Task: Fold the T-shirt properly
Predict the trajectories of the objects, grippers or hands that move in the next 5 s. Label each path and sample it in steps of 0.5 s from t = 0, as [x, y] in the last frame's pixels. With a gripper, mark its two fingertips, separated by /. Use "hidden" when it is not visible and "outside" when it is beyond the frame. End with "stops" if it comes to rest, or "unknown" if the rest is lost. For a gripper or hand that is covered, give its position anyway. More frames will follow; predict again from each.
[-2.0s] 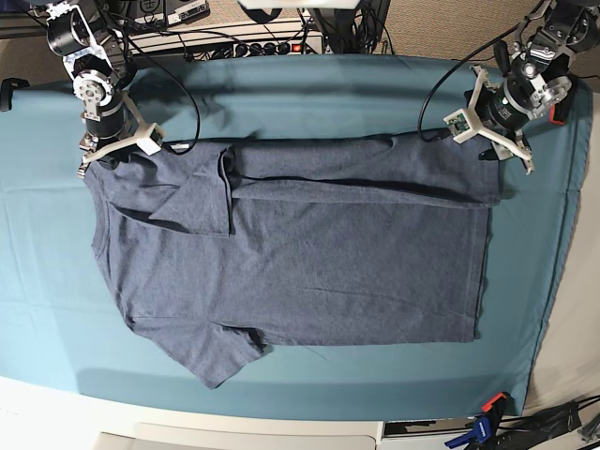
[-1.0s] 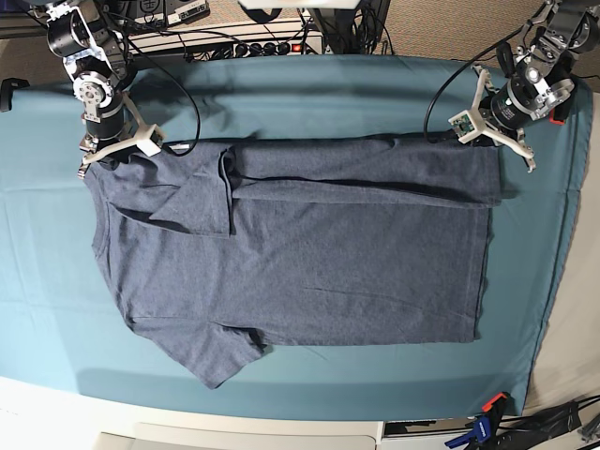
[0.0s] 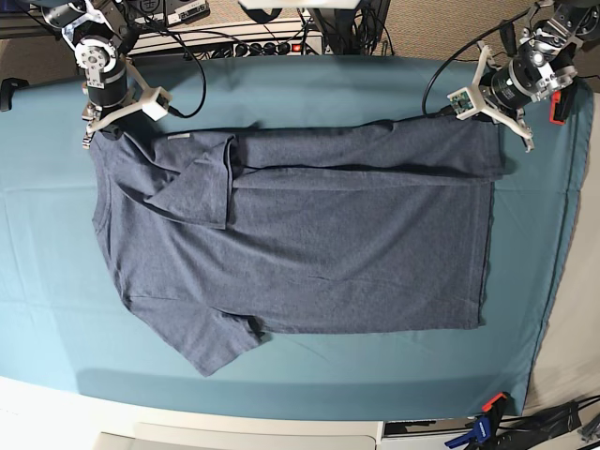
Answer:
blue-grey T-shirt: [291, 233] [286, 217] [284, 207] [284, 198] [285, 191] [284, 189] stops
left gripper: [109, 136]/[115, 137] [97, 115]/[104, 116] [98, 100]/[105, 101] [104, 84]/[111, 85] [106, 78]/[112, 79] [99, 81]/[105, 82] [90, 85]/[96, 86] [84, 94]/[98, 91] [85, 124]/[105, 114] [56, 209]/[82, 200] [62, 239]/[99, 241]
right gripper: [481, 120]/[474, 116] [481, 114]/[475, 110] [483, 104]/[476, 100] [480, 89]/[473, 86] [483, 80]/[476, 77] [484, 79]/[477, 75] [484, 80]/[476, 74] [483, 87]/[469, 68] [487, 110]/[474, 87] [503, 191]/[487, 160] [512, 241]/[500, 204]

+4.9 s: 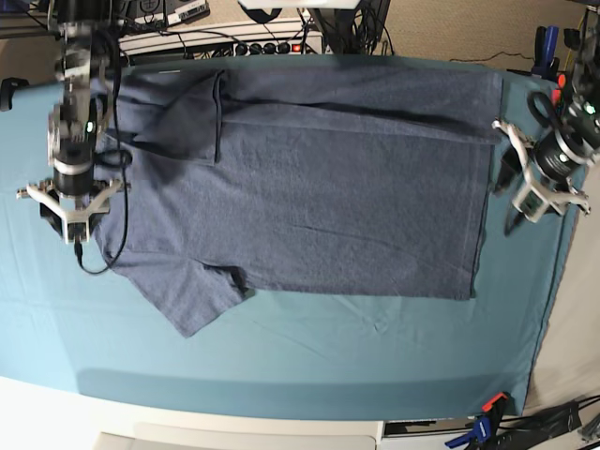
left gripper: [56, 230]/[93, 232] [84, 277]/[125, 278] [93, 280]/[132, 281] [102, 283]/[140, 283] [111, 286]/[147, 286] [107, 288]/[146, 286] [80, 288]/[125, 287] [119, 292]/[136, 270] [133, 292]/[143, 265] [140, 291]/[149, 263] [143, 290]/[153, 267]
right gripper: [507, 233]/[498, 188] [532, 274]/[508, 264] [500, 284]/[482, 274] [467, 294]/[455, 283] [434, 304]/[428, 292] [454, 297]/[449, 286] [455, 292]/[452, 285] stops

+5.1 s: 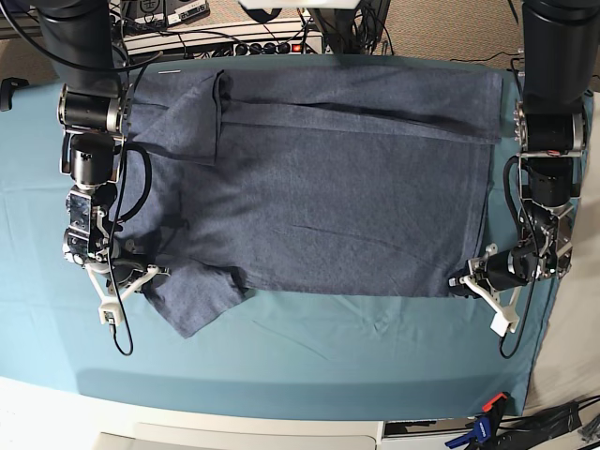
blue-grey T-shirt: [283, 186] [284, 186] [286, 184] [287, 180] [286, 170] [286, 160] [286, 150] [285, 143] [283, 140] [284, 135] [284, 131]
left gripper: [143, 290]/[153, 269] [145, 290]/[153, 279] [167, 276]/[172, 267] [142, 244]/[146, 236] [124, 237]/[128, 230] [122, 220]/[126, 213] [125, 201]/[129, 195] [108, 182]/[112, 175] [98, 177]/[102, 171] [103, 165]/[107, 159] [107, 151]/[110, 145]
right gripper: [454, 292]/[451, 285] [454, 292]/[451, 285] [444, 292]/[442, 285] [457, 294]/[455, 288] [453, 255]/[450, 248] [469, 245]/[466, 238] [480, 224]/[478, 217] [490, 208]/[488, 202] [492, 205]/[490, 199] [497, 181]/[495, 174] [499, 162]/[497, 155]

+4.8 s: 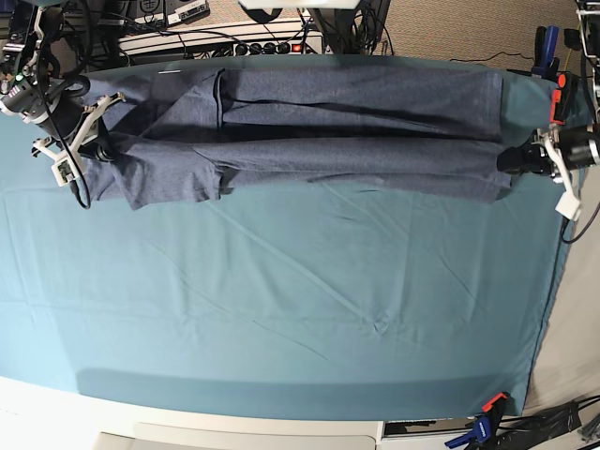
blue-grey T-shirt: [284, 132] [284, 129] [285, 127] [285, 125] [285, 125] [285, 125] [285, 125] [285, 125] [275, 125] [266, 125] [243, 125]
left gripper: [106, 158]/[110, 152] [108, 140]/[111, 134] [109, 122]/[113, 116] [116, 110]/[120, 104] [121, 107]/[125, 100] [114, 112]/[132, 101] [110, 119]/[137, 107] stops
right gripper: [500, 166]/[498, 159] [499, 156]/[497, 150] [497, 146]/[495, 140] [497, 143]/[495, 136] [496, 148]/[494, 139] [498, 146]/[497, 136] [492, 140]/[491, 130] [464, 131]/[462, 125] [434, 125]/[432, 119] [404, 119]/[402, 113] [340, 119]/[338, 112]

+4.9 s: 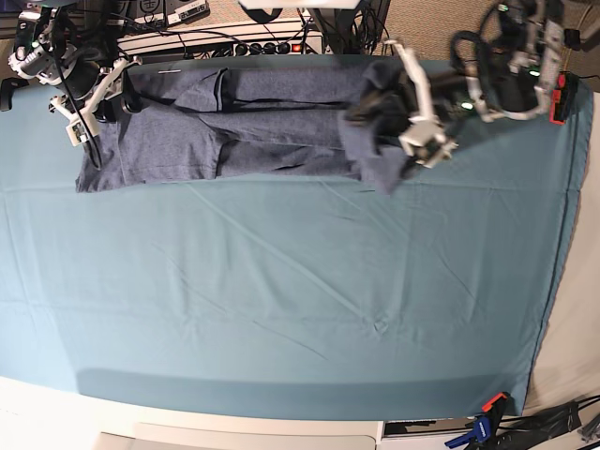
blue-grey T-shirt: [245, 125] [235, 125] [225, 125] [220, 123] stops
left gripper: [110, 120]/[137, 109] [110, 120]/[137, 109] [110, 120]/[137, 109] [110, 120]/[137, 109] [110, 120]/[137, 109] [88, 125]/[116, 118] [61, 131]/[90, 130] [34, 137]/[64, 141] [61, 142]/[76, 134] [84, 141]/[89, 127] [99, 145]/[103, 129]
right gripper: [347, 119]/[345, 112] [310, 119]/[308, 112] [274, 118]/[272, 112] [257, 109]/[255, 103] [248, 103]/[247, 97] [265, 113]/[263, 107] [288, 127]/[286, 120] [310, 141]/[308, 132] [315, 144]/[312, 136] stops

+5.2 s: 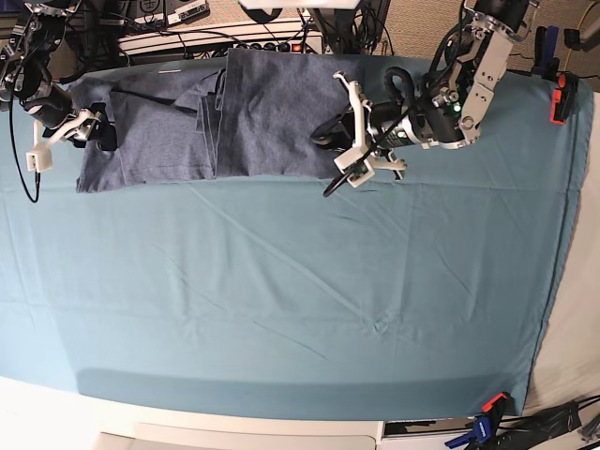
blue-grey T-shirt: [219, 120] [219, 120] [222, 120] [243, 120] [263, 121] [283, 121] [289, 119] [290, 118] stops
left gripper: [107, 149]/[111, 132] [100, 144]/[106, 131] [107, 143]/[112, 137] [150, 137]/[155, 130] [194, 131]/[197, 124] [247, 135]/[251, 128] [280, 130]/[284, 122] [312, 131]/[320, 119] [308, 139]/[323, 123] [246, 150]/[271, 136] [194, 167]/[225, 161]
right gripper: [315, 144]/[312, 136] [315, 144]/[312, 136] [315, 144]/[312, 136] [358, 166]/[355, 158] [401, 187]/[397, 179] [421, 197]/[417, 189] [421, 197]/[417, 189] [421, 197]/[417, 189] [426, 197]/[422, 189] [427, 196]/[422, 187] [410, 173]/[406, 163]

